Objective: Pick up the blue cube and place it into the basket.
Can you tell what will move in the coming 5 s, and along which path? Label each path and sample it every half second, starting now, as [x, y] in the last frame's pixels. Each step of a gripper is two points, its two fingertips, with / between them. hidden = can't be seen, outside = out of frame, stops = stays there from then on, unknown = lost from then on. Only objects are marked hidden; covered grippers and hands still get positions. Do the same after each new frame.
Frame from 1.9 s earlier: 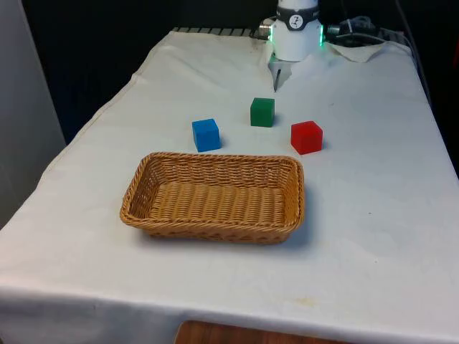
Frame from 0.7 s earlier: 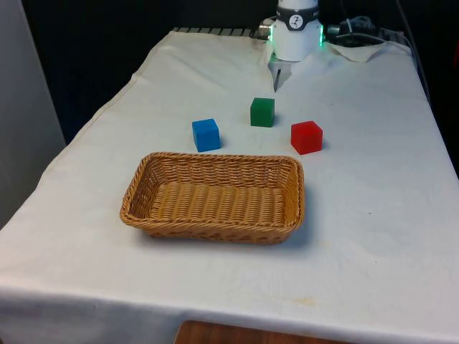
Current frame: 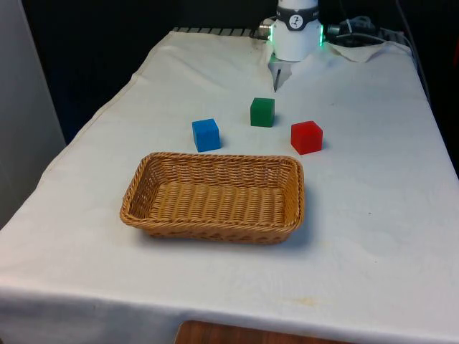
black two-finger gripper: outside outside [252, 6]/[298, 16] [250, 17]/[294, 28] [250, 30]/[289, 44] [246, 45]/[281, 62] [241, 60]/[273, 76] [235, 75]/[263, 91] [229, 81]/[254, 97] [218, 82]/[240, 99] [210, 90]/[229, 108]

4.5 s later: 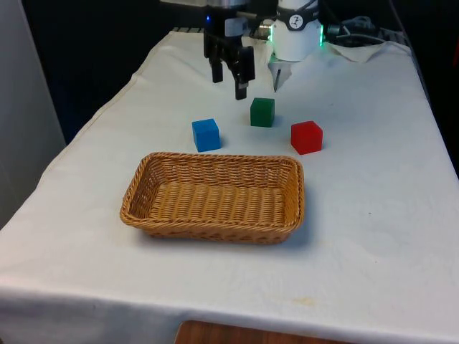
blue cube: [206, 135] [206, 135] [206, 135] [206, 135] [206, 135] [206, 135] [206, 135] [205, 132] [206, 119] [210, 100] [213, 81]
black two-finger gripper: [218, 82]/[240, 99] [210, 90]/[229, 108] [201, 98]/[218, 118] [197, 108]/[212, 128] [197, 117]/[211, 137] [198, 123]/[210, 143] [199, 124]/[209, 144] [201, 126]/[207, 141] [201, 114]/[209, 128] [204, 94]/[214, 108] [205, 75]/[218, 89]

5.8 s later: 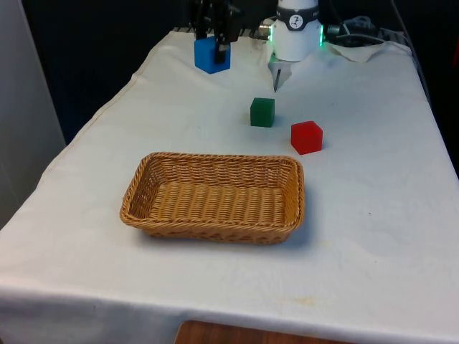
blue cube: [212, 55] [211, 51] [209, 59] [207, 64] [204, 64] [200, 65] [198, 70] [203, 91] [210, 113] [213, 136] [217, 159]
black two-finger gripper: [202, 49]/[220, 63] [200, 46]/[220, 59] [197, 53]/[220, 67] [195, 60]/[220, 72] [190, 62]/[217, 73] [185, 64]/[214, 73] [182, 70]/[213, 78] [186, 92]/[218, 99] [192, 117]/[227, 121] [196, 141]/[230, 144] [199, 164]/[234, 166]

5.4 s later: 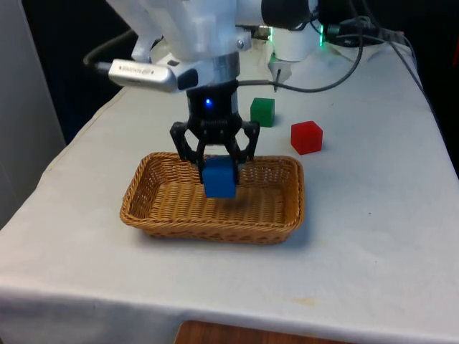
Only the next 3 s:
blue cube: [219, 177] [223, 193] [224, 196] stops
black two-finger gripper: [202, 183]/[237, 184] [206, 199]/[240, 199] [204, 200]/[242, 200] [196, 193]/[252, 193] [196, 178]/[254, 177] [196, 148]/[255, 146] [195, 130]/[255, 127]

